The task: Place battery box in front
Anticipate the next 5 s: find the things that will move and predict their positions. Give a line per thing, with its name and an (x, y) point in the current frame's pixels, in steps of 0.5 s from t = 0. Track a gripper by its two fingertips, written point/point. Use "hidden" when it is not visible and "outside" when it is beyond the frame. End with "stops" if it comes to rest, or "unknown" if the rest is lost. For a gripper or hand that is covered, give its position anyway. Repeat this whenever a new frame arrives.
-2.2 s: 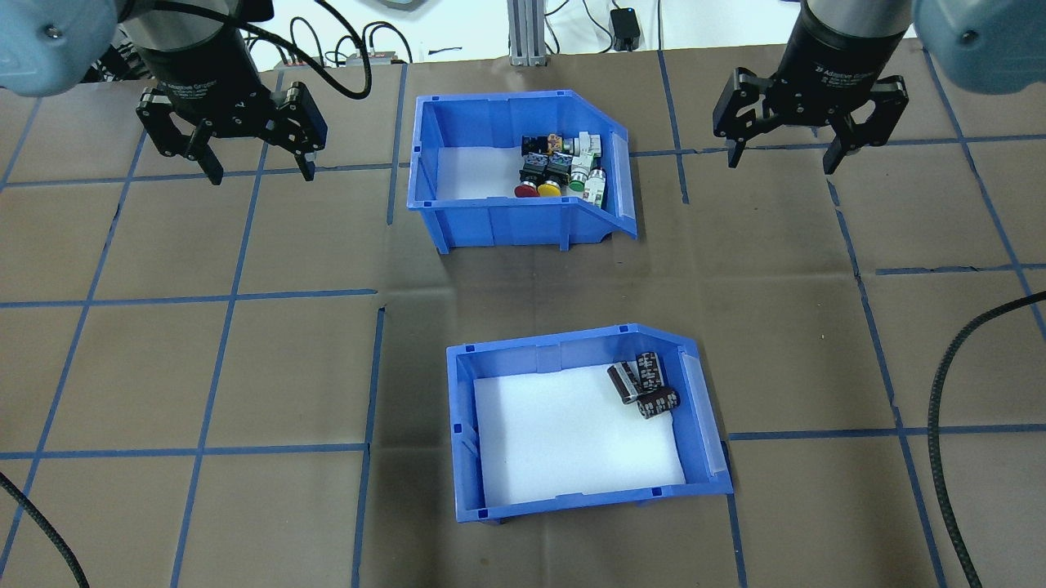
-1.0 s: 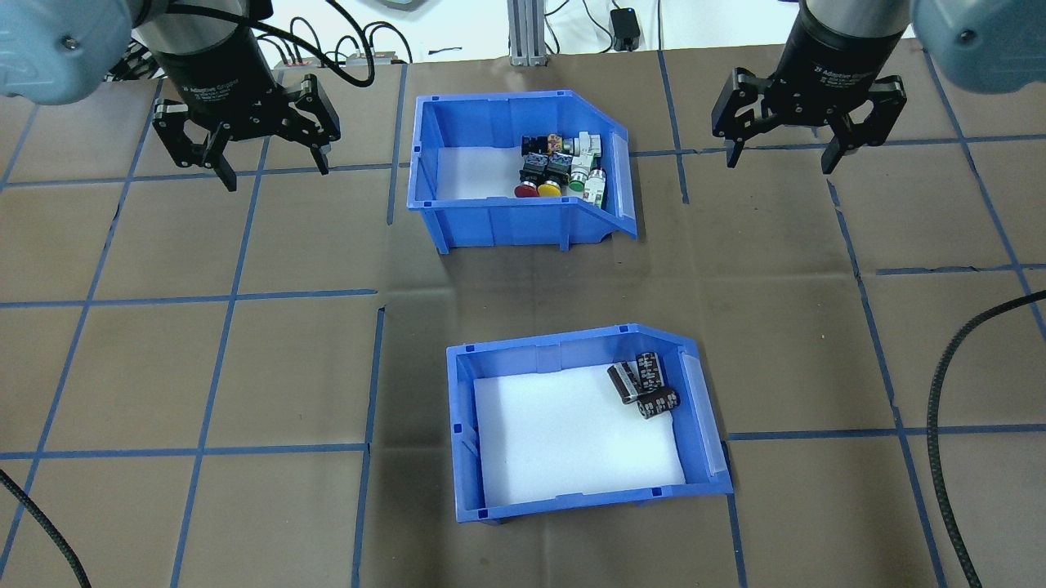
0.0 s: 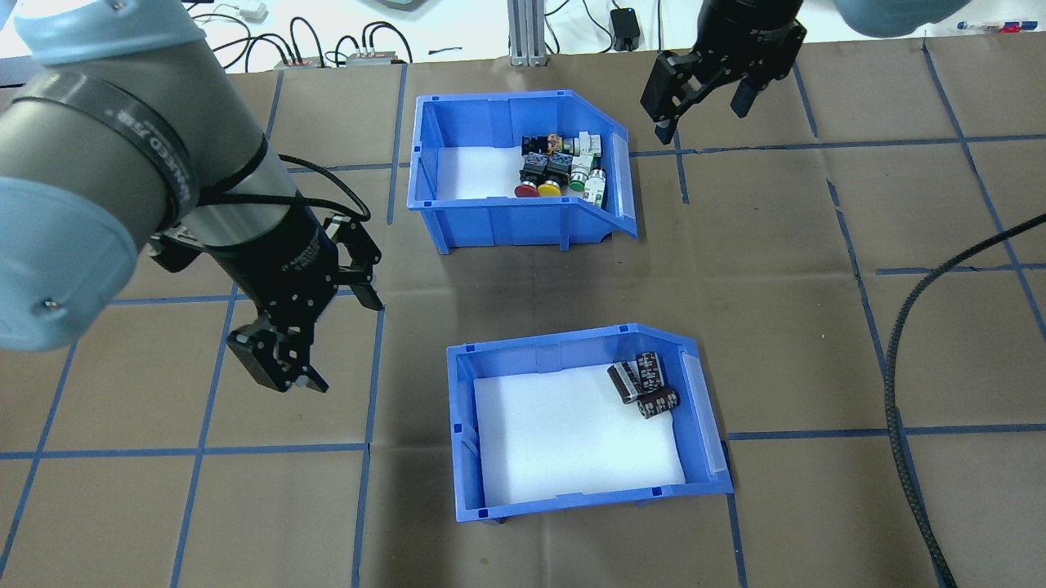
blue bin with push buttons: (521, 170) (521, 170) (521, 170) (521, 170) (521, 170) (521, 163) (532, 145) (590, 99) (675, 64) (767, 61) (849, 103)
blue bin with black batteries: (585, 421) (585, 421) (585, 421) (585, 421) (585, 421) (585, 421) (585, 421) (585, 407) (576, 371) (543, 318) (492, 255)
robot's left gripper: (316, 381)/(368, 309) (470, 467)/(488, 383) (555, 527)/(552, 443) (558, 553)/(552, 470) (555, 550)/(548, 470) (570, 545)/(563, 479) (574, 519)/(572, 497) (584, 490)/(584, 490) (581, 459)/(581, 459) (536, 395)/(536, 395) (475, 328)/(475, 328)
robot's right gripper: (663, 137)/(734, 113) (559, 148)/(596, 100) (502, 195)/(518, 143) (482, 237)/(488, 186) (490, 232)/(492, 208) (498, 209)/(498, 206) (506, 184)/(506, 182) (564, 134)/(564, 132) (663, 93)/(663, 91) (766, 81)/(766, 80) (858, 133)/(858, 131)

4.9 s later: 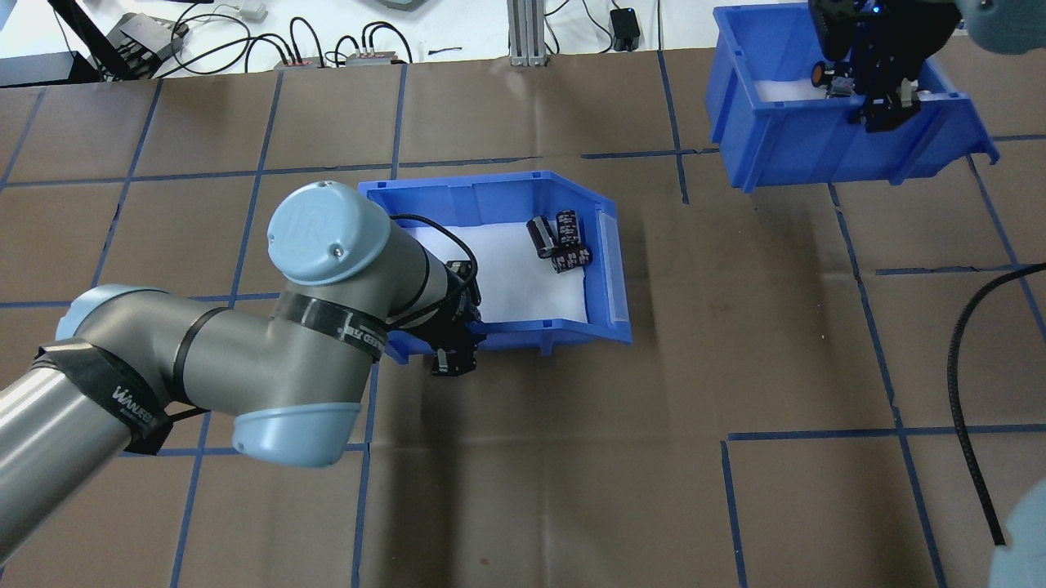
blue bin with push buttons: (845, 95) (872, 151) (885, 185) (874, 225) (863, 264) (833, 280) (756, 315) (712, 352) (661, 364) (619, 367) (593, 370)
blue bin with black batteries: (494, 265) (486, 202) (516, 167) (553, 160) (556, 168) stops
robot's left gripper: (483, 338)/(483, 338) (470, 266)/(470, 266) (503, 223)/(503, 223) (542, 222)/(546, 192) (545, 229)/(551, 182) (511, 222)/(519, 169) (390, 237)/(430, 176) (241, 286)/(324, 246) (213, 294)/(304, 294) (236, 291)/(323, 291) (231, 287)/(318, 286)
robot's right gripper: (853, 123)/(852, 121) (886, 191)/(885, 189) (899, 231)/(898, 229) (887, 284)/(886, 282) (878, 322)/(878, 319) (839, 344)/(838, 340) (748, 383)/(747, 379) (700, 424)/(699, 421) (649, 437)/(649, 434) (595, 440)/(595, 436) (572, 446)/(572, 442)

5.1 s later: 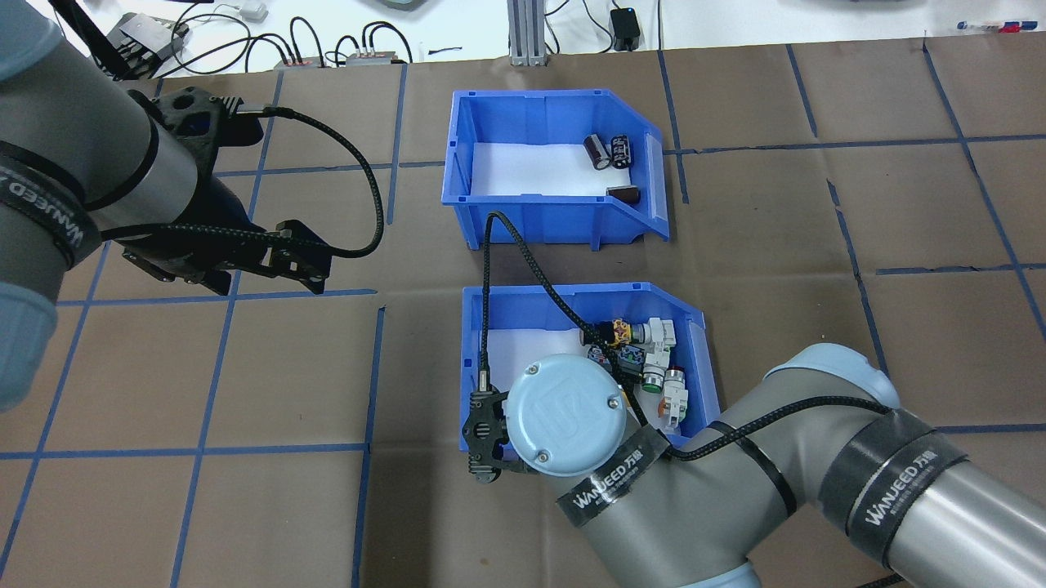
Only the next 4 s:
robot's left gripper: (229, 286)/(317, 285) (224, 285)/(310, 282) (223, 285)/(309, 282) (222, 286)/(308, 282) (221, 286)/(308, 283) (215, 257)/(301, 254) (218, 243)/(303, 241) stops
robot's right gripper: (572, 446)/(572, 442) (580, 480)/(577, 405) (576, 465)/(575, 387) (587, 377)/(597, 299) (651, 275)/(697, 209) (726, 212)/(803, 180) (725, 190)/(811, 191) (717, 181)/(803, 192) (725, 179)/(812, 188)

